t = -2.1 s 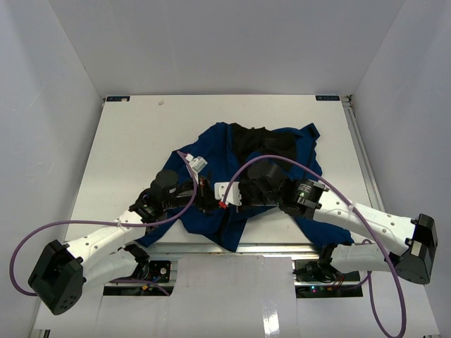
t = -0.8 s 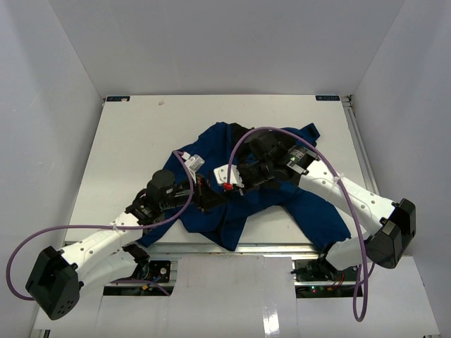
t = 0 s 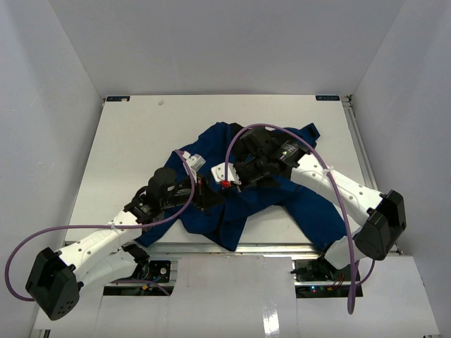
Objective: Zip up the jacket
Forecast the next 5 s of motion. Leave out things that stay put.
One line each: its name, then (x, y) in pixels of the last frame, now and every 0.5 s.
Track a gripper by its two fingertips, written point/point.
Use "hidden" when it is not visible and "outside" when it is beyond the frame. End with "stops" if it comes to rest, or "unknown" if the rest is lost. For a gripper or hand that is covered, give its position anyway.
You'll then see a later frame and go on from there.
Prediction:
robot's left gripper: (225, 201)/(225, 201) (222, 201)/(228, 207) (216, 196)/(224, 199) (216, 198)/(225, 201) (212, 195)/(223, 197) (210, 198)/(217, 193) (218, 190)/(220, 188) (216, 187)/(216, 187) (211, 186)/(211, 186) (206, 187)/(206, 187) (194, 184)/(194, 184)
robot's right gripper: (226, 186)/(226, 186) (229, 166)/(229, 166) (223, 182)/(223, 182) (222, 191)/(222, 191) (222, 190)/(222, 190) (223, 187)/(223, 187) (223, 187)/(223, 187) (222, 184)/(222, 184) (228, 174)/(228, 174) (247, 154)/(247, 154) (251, 151)/(251, 151)

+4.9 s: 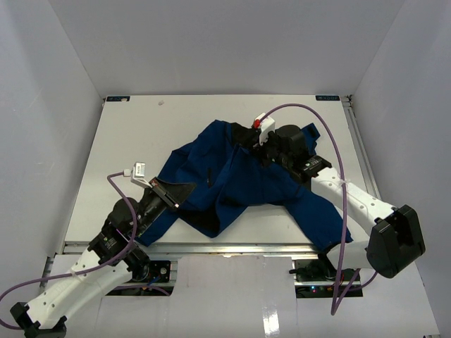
blue jacket: (247, 180) (247, 180) (246, 180) (247, 180) (246, 181) (245, 178) (244, 170) (247, 164) (258, 157) (257, 161) (256, 163)
robot's left gripper: (195, 183)/(195, 183) (187, 181)/(193, 181) (221, 169)/(237, 177) (228, 172)/(228, 172) (210, 175)/(211, 175) (192, 176)/(192, 176) (164, 175)/(164, 175) (156, 174)/(156, 174) (203, 200)/(204, 201) (196, 188)/(212, 196) (212, 167)/(230, 174)
robot's right gripper: (251, 152)/(251, 152) (249, 152)/(249, 152) (242, 160)/(242, 160) (235, 167)/(235, 167) (241, 158)/(241, 158) (266, 119)/(266, 119) (281, 103)/(281, 103) (285, 85)/(285, 85) (285, 83)/(285, 82) (277, 83)/(296, 80) (264, 143)/(285, 141)

